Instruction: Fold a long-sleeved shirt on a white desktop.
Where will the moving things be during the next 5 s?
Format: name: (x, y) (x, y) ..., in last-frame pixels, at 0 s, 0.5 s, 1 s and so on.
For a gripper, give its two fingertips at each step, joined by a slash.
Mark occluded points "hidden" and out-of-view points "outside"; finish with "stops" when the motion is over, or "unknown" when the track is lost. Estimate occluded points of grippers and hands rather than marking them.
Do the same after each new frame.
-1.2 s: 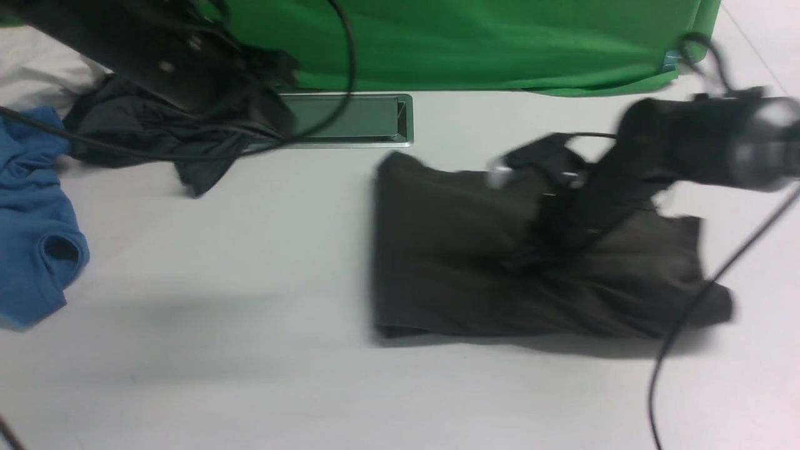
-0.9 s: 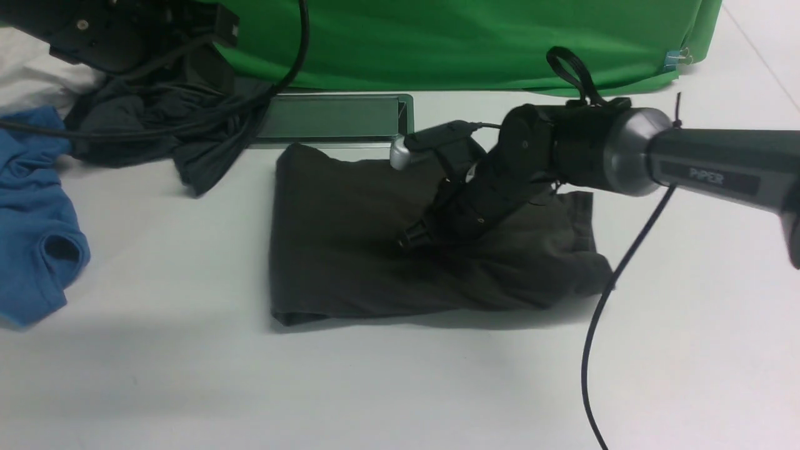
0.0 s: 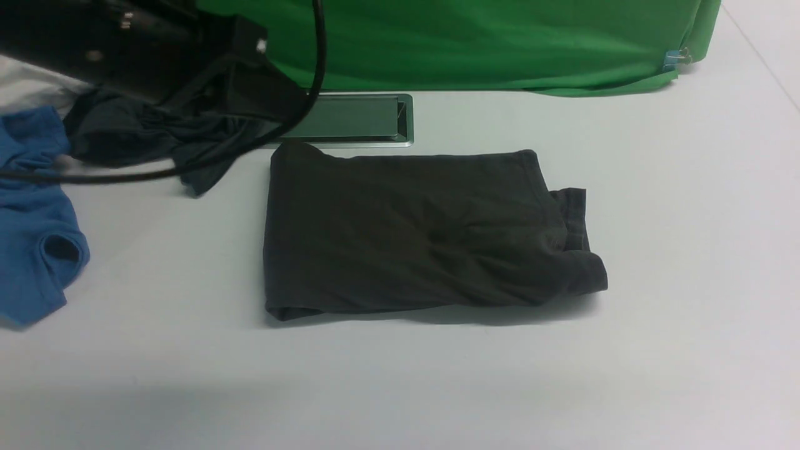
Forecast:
robot's left gripper: (293, 108)/(294, 108) (47, 247)/(50, 247) outside outside outside outside (30, 356)/(33, 356) (57, 392)/(60, 392) stops

